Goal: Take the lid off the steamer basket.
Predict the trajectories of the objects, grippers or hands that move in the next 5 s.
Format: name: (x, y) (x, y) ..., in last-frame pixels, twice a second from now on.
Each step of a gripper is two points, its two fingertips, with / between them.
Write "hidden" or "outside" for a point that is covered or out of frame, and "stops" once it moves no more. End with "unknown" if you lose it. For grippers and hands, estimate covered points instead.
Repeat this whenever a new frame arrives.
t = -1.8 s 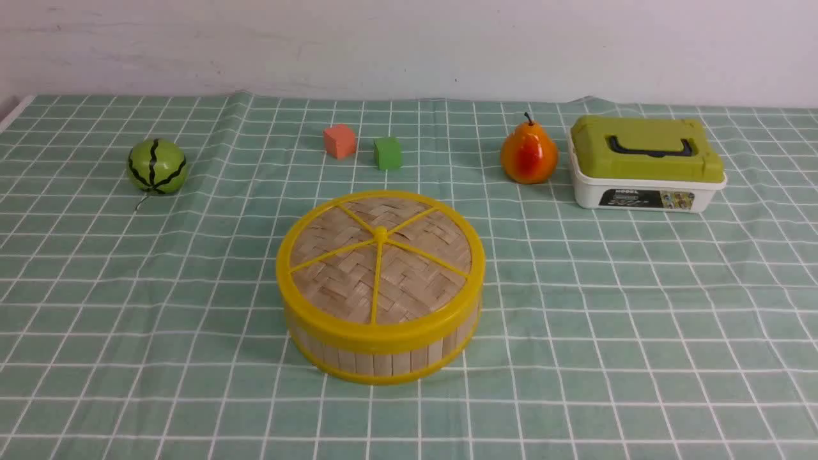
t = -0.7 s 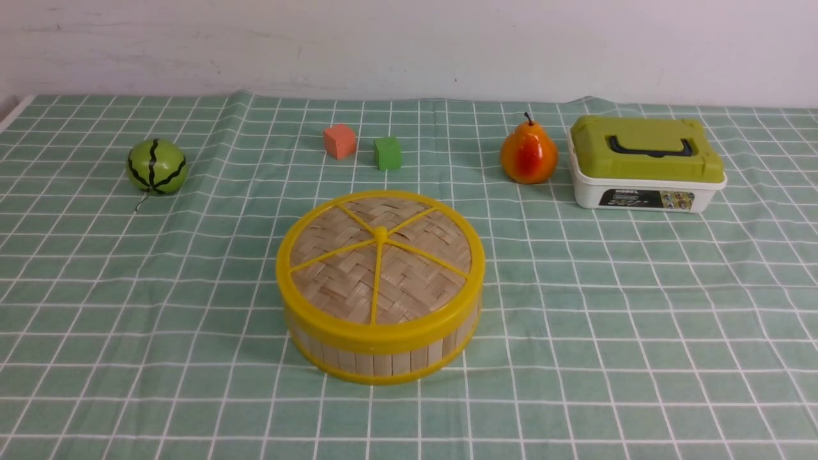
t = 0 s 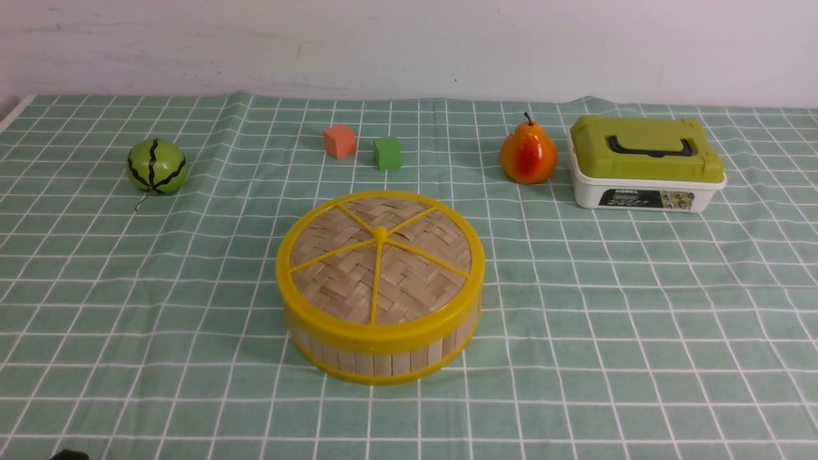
yellow-rimmed woven steamer lid: (381, 268) (381, 268) (381, 268) (381, 268) (381, 268) (381, 268) (381, 268) (381, 268) (377, 271) (377, 271) (350, 214)
robot's left gripper: outside (59, 456)/(39, 432) (118, 311)/(118, 310) (298, 265)/(298, 265) (360, 225)/(371, 224) (354, 240)/(385, 241) (366, 224)/(394, 224) (369, 235)/(396, 236) (358, 222)/(384, 224) (362, 243)/(387, 244) (367, 242)/(387, 244)

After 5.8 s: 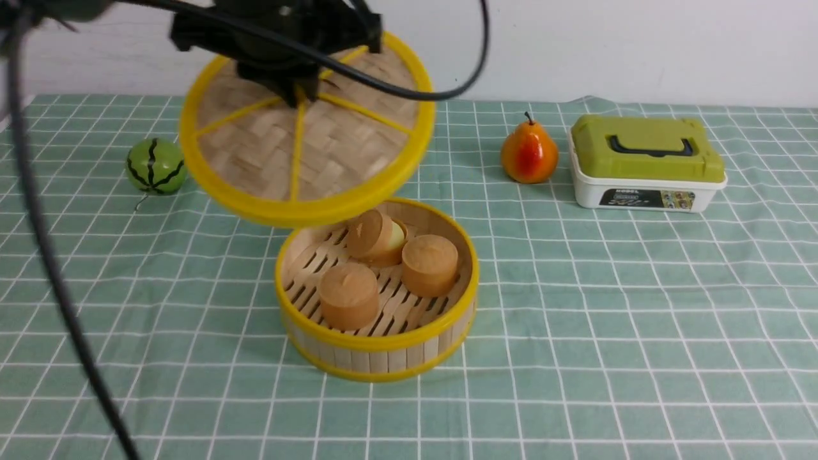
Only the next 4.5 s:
yellow-rimmed woven steamer lid: (307, 124) (116, 341) (162, 341) stops
robot's left gripper: (287, 91)/(301, 91) (106, 320)/(121, 318) (154, 313)/(171, 311) (113, 278)/(135, 277) outside outside (8, 448)/(8, 448) outside outside outside

